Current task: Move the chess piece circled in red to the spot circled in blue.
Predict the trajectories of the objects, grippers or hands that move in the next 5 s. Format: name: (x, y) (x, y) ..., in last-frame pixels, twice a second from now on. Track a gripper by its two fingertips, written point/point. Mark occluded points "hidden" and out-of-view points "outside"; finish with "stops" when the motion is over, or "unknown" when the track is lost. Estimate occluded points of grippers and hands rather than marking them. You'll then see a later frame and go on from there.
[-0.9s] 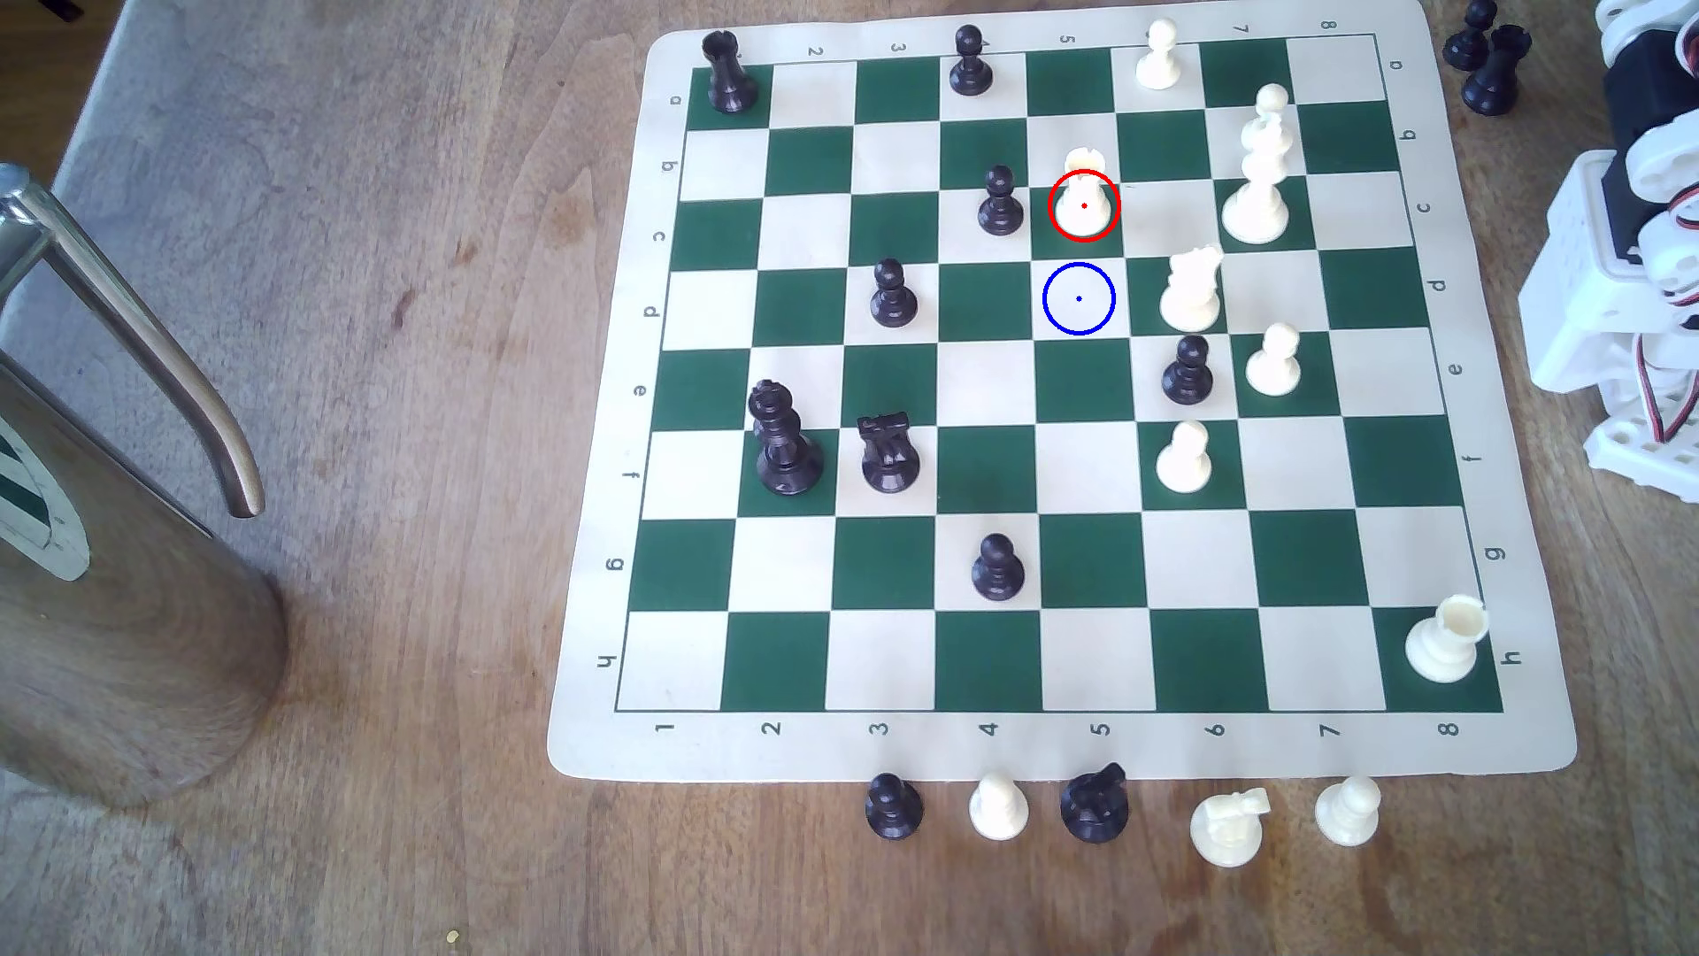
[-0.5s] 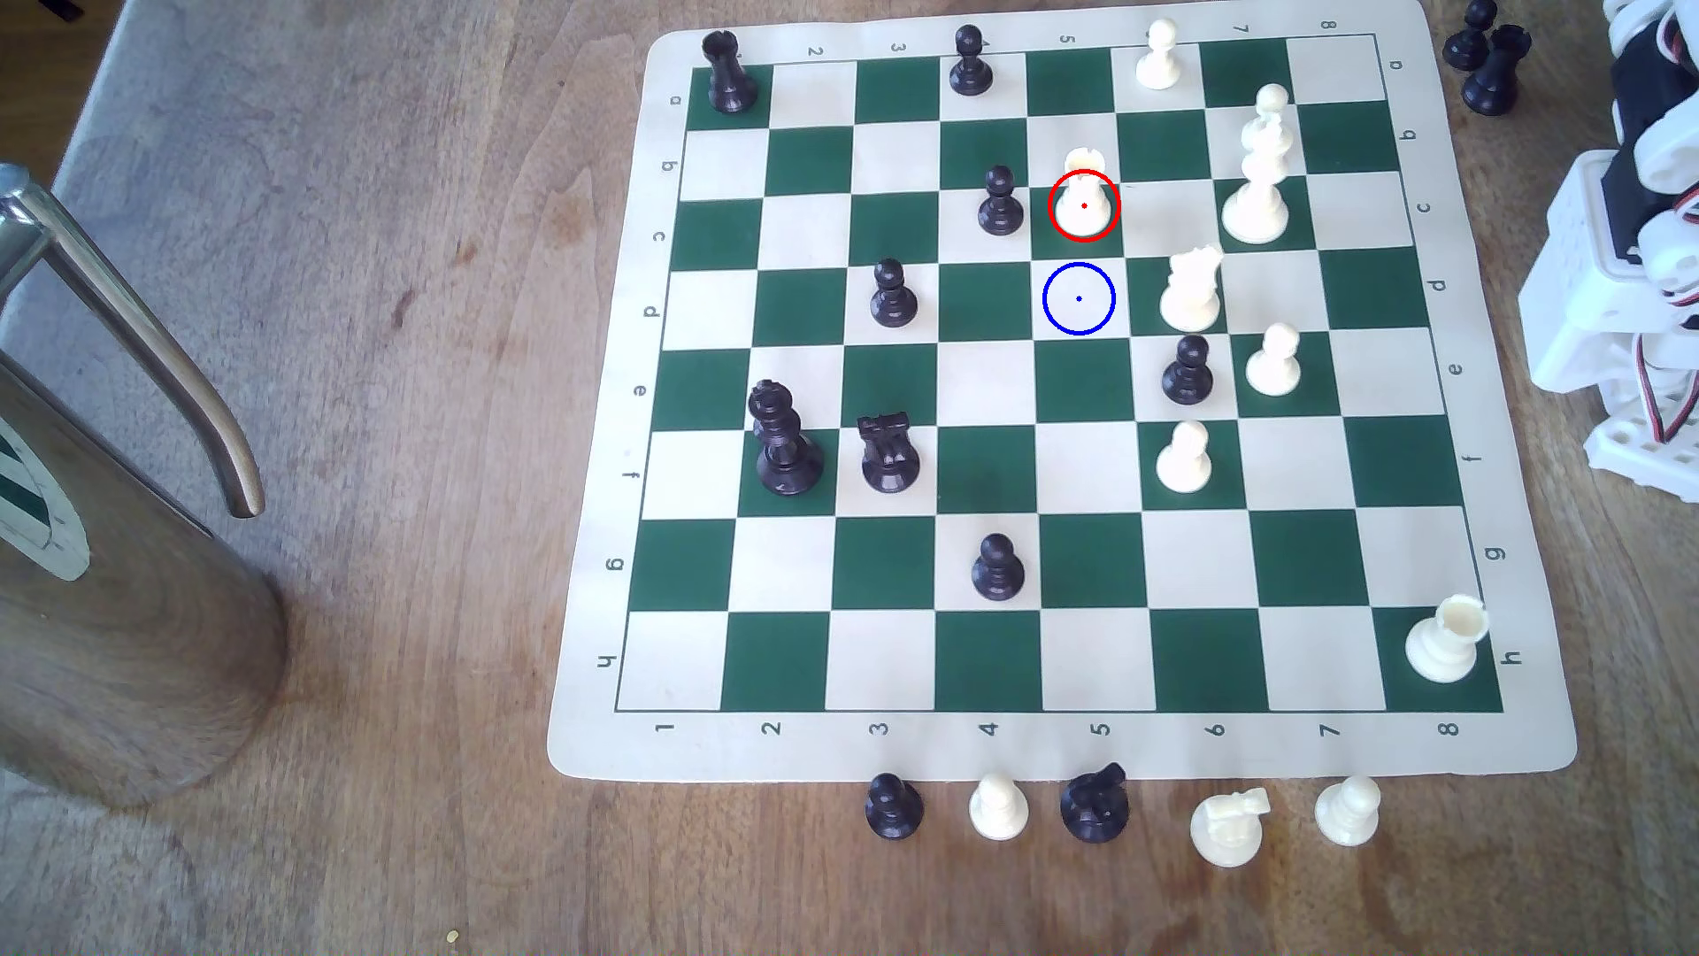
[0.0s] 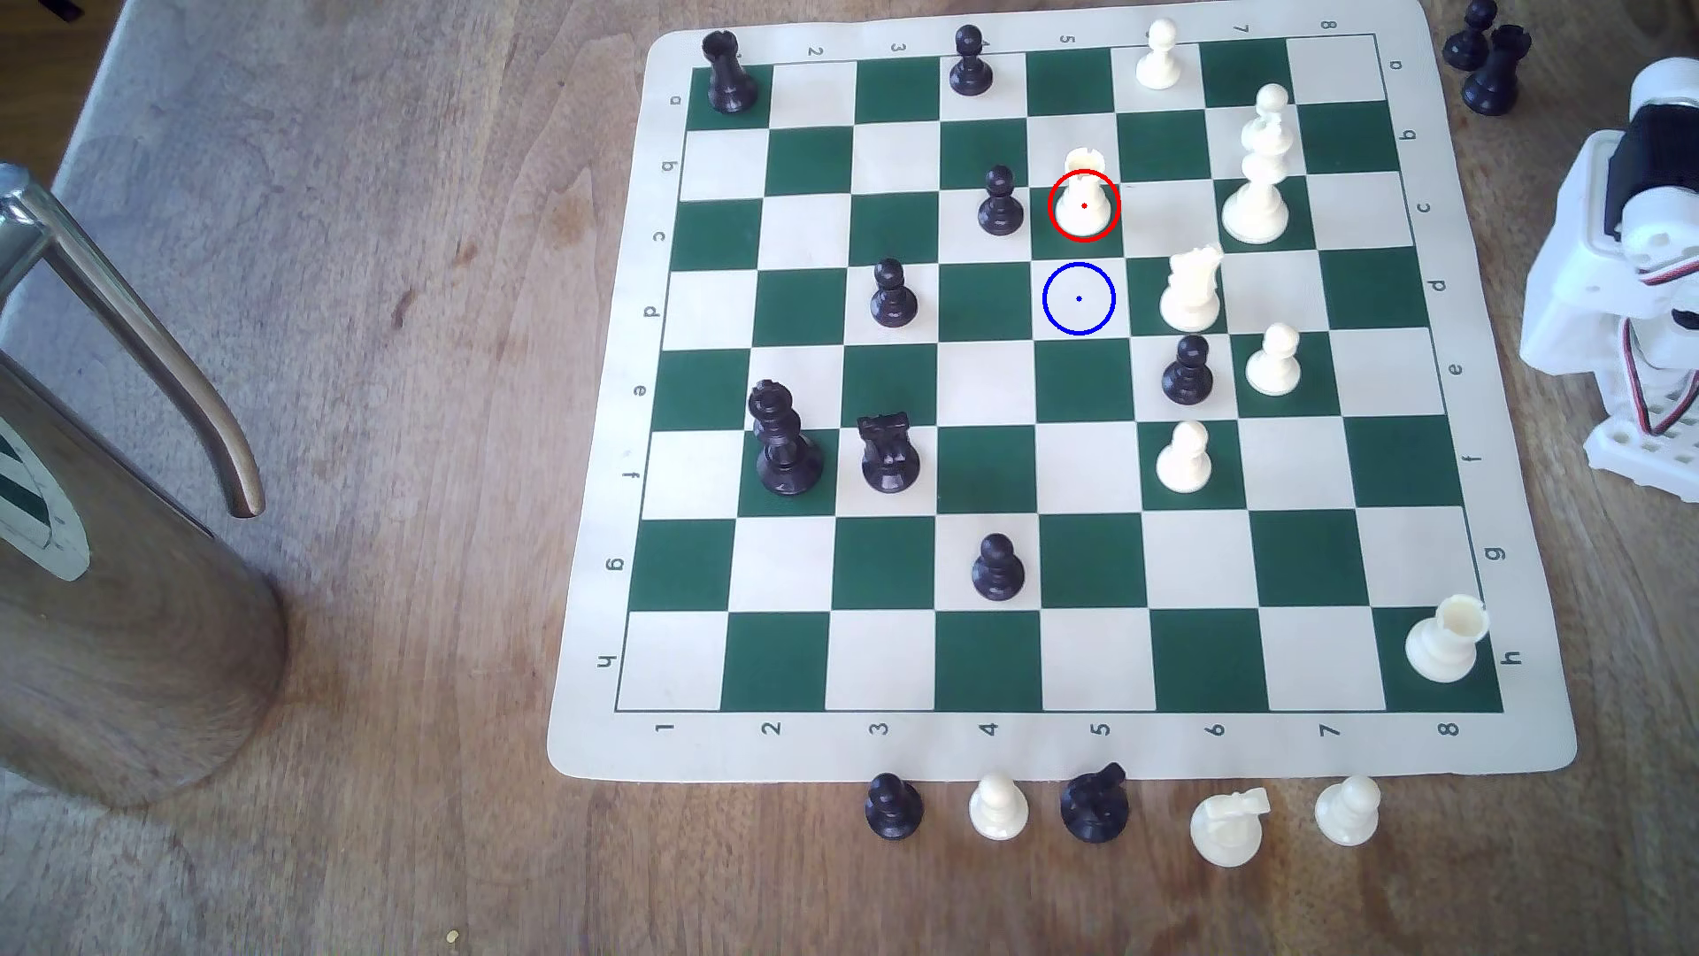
gripper: outside outside (1149, 90)/(1174, 54) (1141, 125)/(1180, 79) (1073, 131)/(1108, 94) (1055, 158)/(1090, 120) (1060, 174)/(1095, 134) (1065, 199)/(1097, 159) (1065, 203)/(1094, 170) (1071, 211)/(1079, 200) (1087, 196)/(1095, 185)

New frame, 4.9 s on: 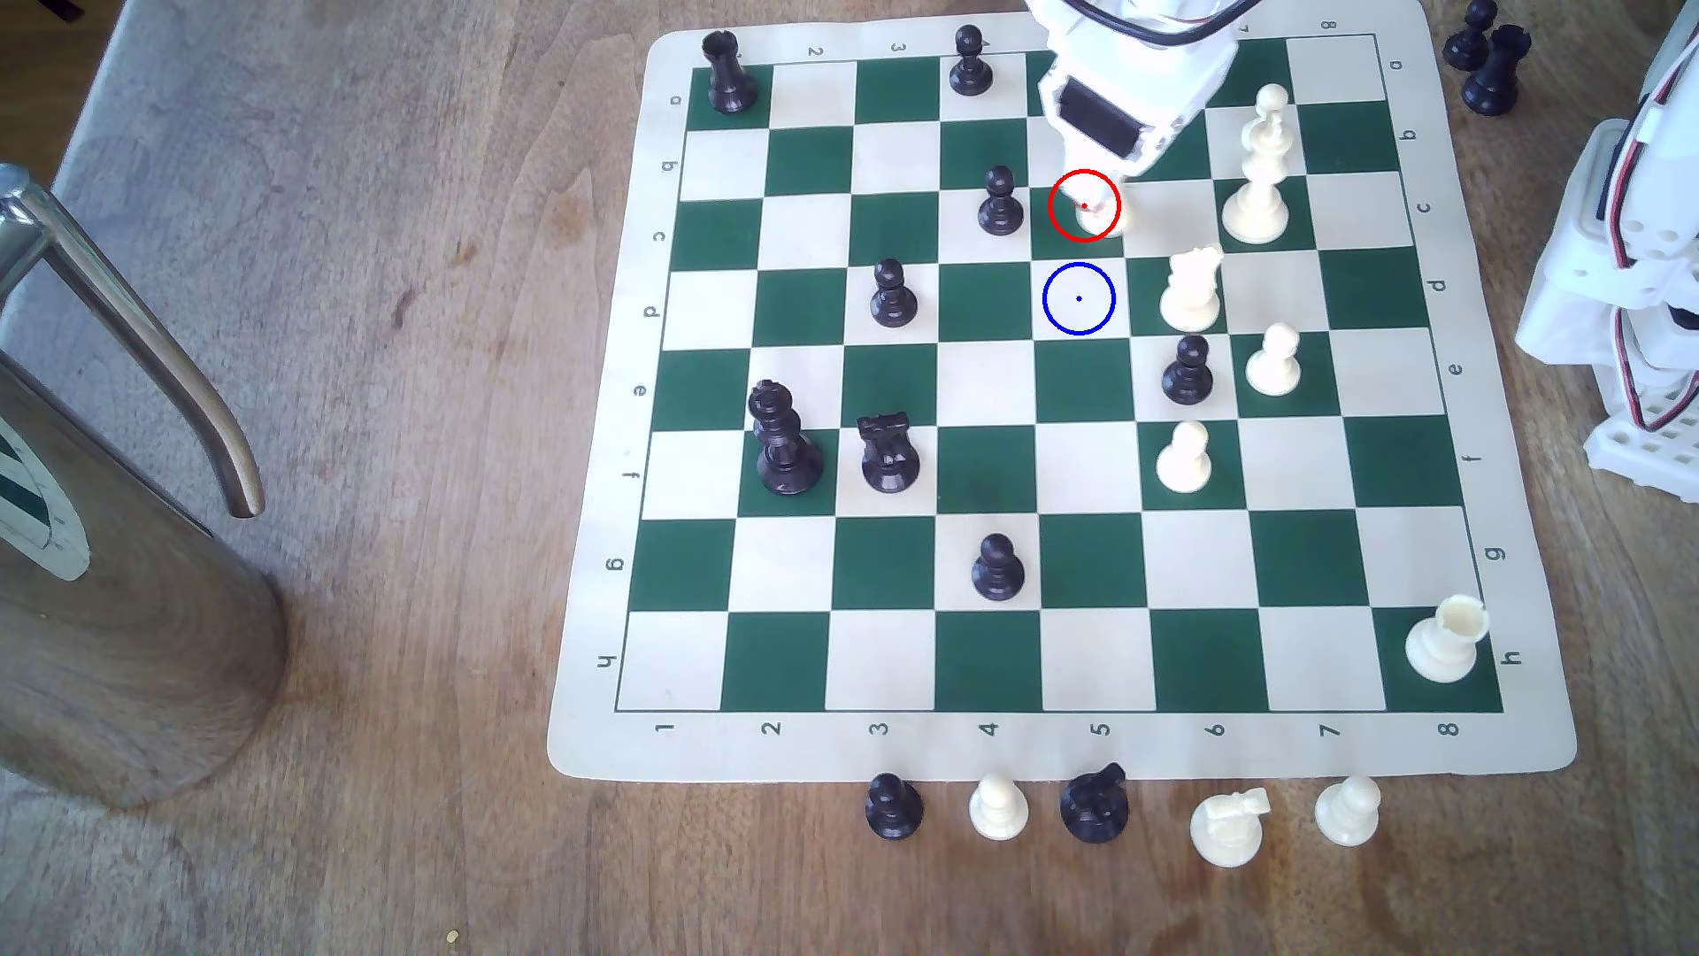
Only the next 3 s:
white rook: (1096, 197) (1089, 195) (1085, 216) (1082, 253) (1080, 289) stops
gripper: (1089, 213)/(1097, 203) (1079, 141)/(1087, 129) (1051, 278)/(1056, 265) (1055, 298)/(1061, 286) (1067, 302)/(1073, 290) (1061, 304)/(1067, 292) (1075, 306)/(1097, 263)

